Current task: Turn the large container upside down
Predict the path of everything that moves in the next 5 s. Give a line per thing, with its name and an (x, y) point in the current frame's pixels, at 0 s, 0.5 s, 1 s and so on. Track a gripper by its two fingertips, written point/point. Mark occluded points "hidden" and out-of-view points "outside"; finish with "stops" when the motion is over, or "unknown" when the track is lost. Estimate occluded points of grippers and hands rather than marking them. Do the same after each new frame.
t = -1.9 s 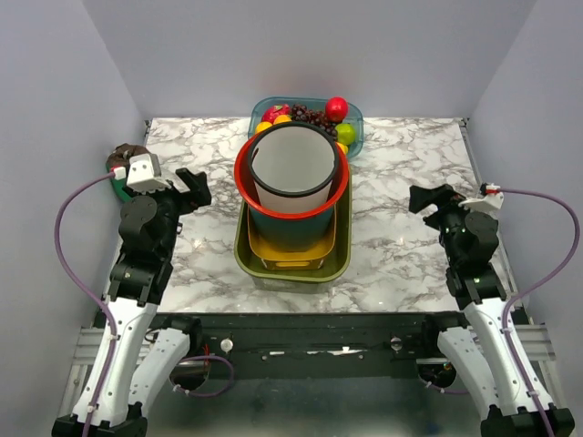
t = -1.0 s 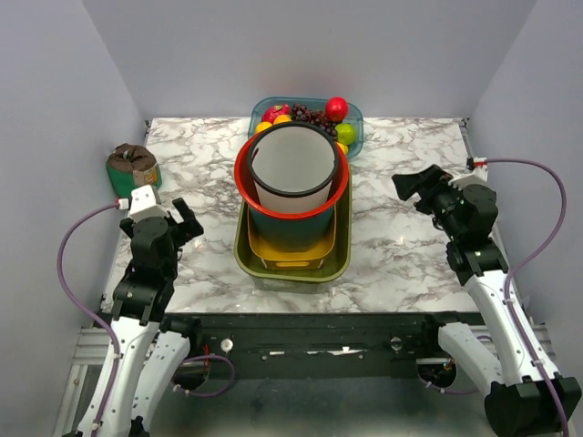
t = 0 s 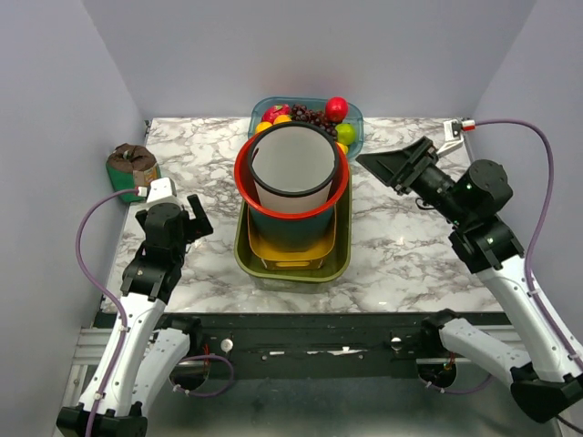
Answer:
robot's left gripper: (171, 223)/(202, 214) (171, 223)/(203, 214) (171, 223)/(202, 214) (171, 223)/(202, 213) (170, 223)/(202, 214) (162, 193)/(197, 184) (220, 142)/(246, 137) (238, 152)/(259, 145) (250, 166)/(269, 160) (254, 169)/(271, 163) (259, 173)/(265, 172)
robot's right gripper: (359, 156)/(367, 162) (330, 159)/(344, 177) (320, 152)/(337, 171) (315, 157)/(334, 175) (316, 154)/(337, 174) (347, 149)/(364, 173) (320, 166)/(333, 189) (303, 176)/(311, 204) (298, 174)/(305, 201) (282, 181)/(288, 205) (287, 185)/(290, 208)

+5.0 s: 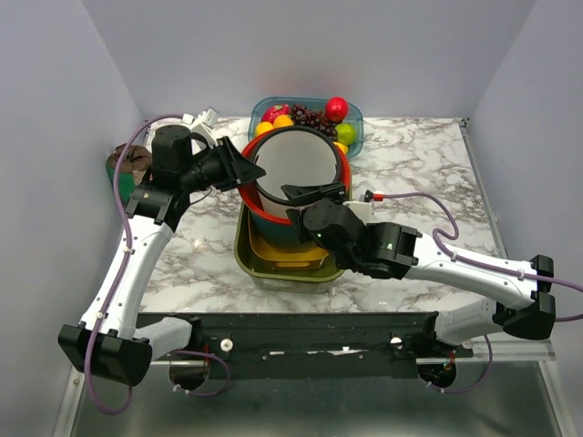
white bin with black rim: (296, 177) (295, 177) (294, 176) (294, 175) (292, 170) (293, 164) (293, 152) (292, 162) (288, 160) (286, 169) (291, 174)
red mesh basket: (294, 178) (294, 178) (294, 178) (293, 176) (293, 169) (292, 164) (291, 164) (294, 173) stops
robot's left gripper: (259, 173)/(265, 172) (258, 175)/(264, 174) (257, 179)/(263, 178) (256, 180)/(262, 180) (252, 179)/(262, 180) (244, 172)/(262, 177) (197, 150)/(224, 153) (195, 149)/(223, 149) (223, 152)/(248, 152) (215, 148)/(240, 151) (228, 166)/(251, 165)
robot's right gripper: (287, 185)/(290, 208) (286, 196)/(290, 210) (285, 198)/(291, 214) (289, 205)/(291, 211) (292, 201)/(293, 206) (297, 191)/(298, 196) (312, 181)/(313, 185) (326, 175)/(327, 178) (321, 167)/(322, 169) (332, 153)/(333, 153) (329, 154)/(336, 167)

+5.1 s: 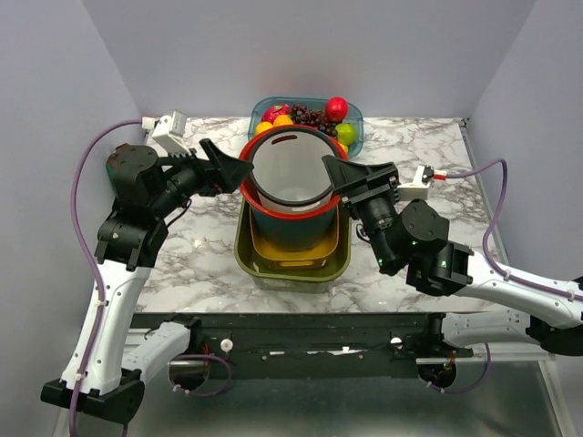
white bin with black rim: (292, 174) (295, 174) (300, 174) (302, 176) (304, 168) (303, 164) (302, 163) (301, 162) (303, 158) (311, 145) (335, 112)
red mesh basket: (294, 176) (294, 176) (295, 176) (306, 175) (307, 173) (307, 172) (307, 170) (309, 168) (314, 166) (324, 165) (327, 170)
teal bucket: (293, 191) (293, 191) (294, 191) (304, 188) (305, 188) (305, 188) (305, 186) (307, 185) (312, 182) (321, 183) (324, 186)
yellow tub: (294, 220) (294, 220) (294, 220) (302, 220) (302, 220) (302, 220) (302, 220) (304, 219) (308, 217) (316, 218) (319, 219)
olive green tub: (293, 223) (293, 223) (293, 223) (294, 223) (294, 223) (294, 223) (294, 223) (295, 222) (299, 221) (307, 221) (311, 221)
robot's left gripper: (229, 164)/(252, 163) (246, 163)/(266, 161) (259, 166)/(275, 164) (266, 164)/(267, 164) (268, 153)/(268, 153) (265, 150)/(265, 150) (264, 152)/(264, 152) (262, 157)/(262, 157) (258, 163)/(268, 161) (214, 155)/(244, 155) (188, 154)/(222, 150)
robot's right gripper: (327, 155)/(335, 171) (309, 167)/(314, 188) (310, 175)/(313, 199) (310, 180)/(313, 205) (308, 178)/(312, 203) (299, 176)/(304, 198) (287, 184)/(293, 195) (279, 180)/(283, 184) (287, 173)/(291, 176) (287, 160)/(293, 162) (289, 141)/(297, 139)

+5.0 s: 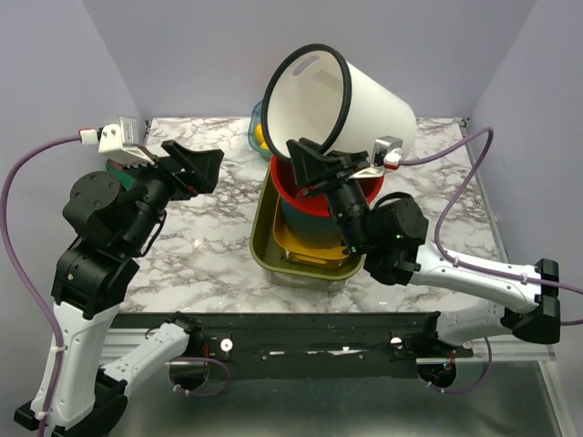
white bin with black rim: (337, 109) (453, 96) (504, 104) (476, 105) (466, 88) (461, 98) (469, 104) (468, 108) stops
robot's left gripper: (188, 154)/(221, 150) (193, 158)/(226, 154) (203, 164)/(236, 161) (212, 170)/(243, 168) (223, 171)/(253, 170) (234, 167)/(264, 169) (236, 166)/(266, 168) (238, 160)/(268, 163) stops
robot's right gripper: (291, 138)/(300, 136) (358, 109)/(371, 108) (419, 123)/(431, 121) (415, 133)/(424, 131) (412, 116)/(420, 114) (416, 133)/(423, 130) (428, 135)/(434, 132) (420, 145)/(433, 138) (417, 150)/(432, 141) (412, 148)/(428, 140) (430, 124)/(451, 125)

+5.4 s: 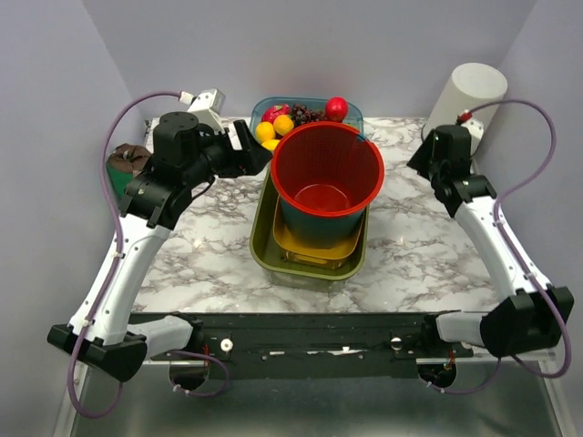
red mesh basket: (327, 170) (327, 170) (328, 170) (330, 170) (332, 170) (334, 164) (334, 159) (331, 155) (321, 155) (315, 156) (314, 159)
robot's left gripper: (244, 154)/(271, 153) (263, 150)/(287, 150) (274, 161)/(290, 161) (278, 161)/(283, 161) (281, 158)/(283, 158) (283, 141)/(285, 141) (282, 136)/(284, 136) (276, 132)/(278, 132) (260, 140)/(262, 139) (253, 145)/(255, 145) (254, 148)/(255, 148)
robot's right gripper: (415, 156)/(432, 166) (409, 170)/(423, 182) (409, 166)/(421, 179) (407, 166)/(418, 178) (404, 166)/(415, 178) (423, 158)/(431, 169) (435, 183)/(428, 197) (378, 186)/(377, 203) (310, 201)/(316, 219) (301, 187)/(302, 207) (301, 186)/(300, 207)

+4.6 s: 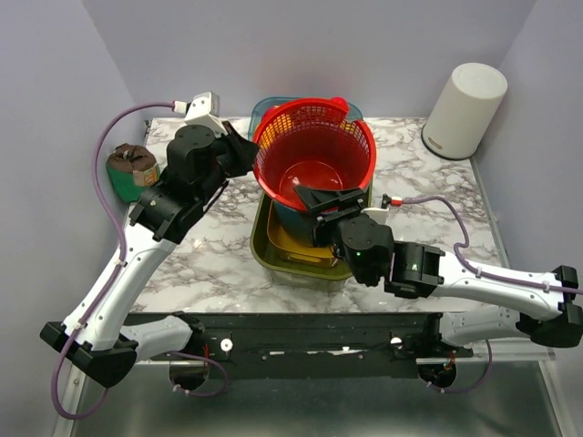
red mesh basket: (314, 157) (314, 159) (315, 161) (314, 158) (313, 139) (357, 100) (407, 83) (445, 80) (459, 82) (458, 87) (451, 97)
robot's left gripper: (253, 145)/(255, 145) (254, 149)/(256, 149) (255, 152)/(257, 152) (252, 152)/(261, 152) (224, 141)/(257, 142) (173, 141)/(209, 133) (191, 144)/(226, 135) (199, 145)/(234, 137) (203, 148)/(237, 140) stops
robot's right gripper: (298, 186)/(299, 207) (299, 188)/(299, 209) (300, 199)/(302, 209) (301, 201)/(301, 202) (300, 185)/(301, 186) (336, 159)/(336, 160) (382, 142)/(383, 144) (418, 137)/(420, 138) (431, 139)/(433, 140) (435, 148)/(437, 148) (439, 149)/(441, 149)

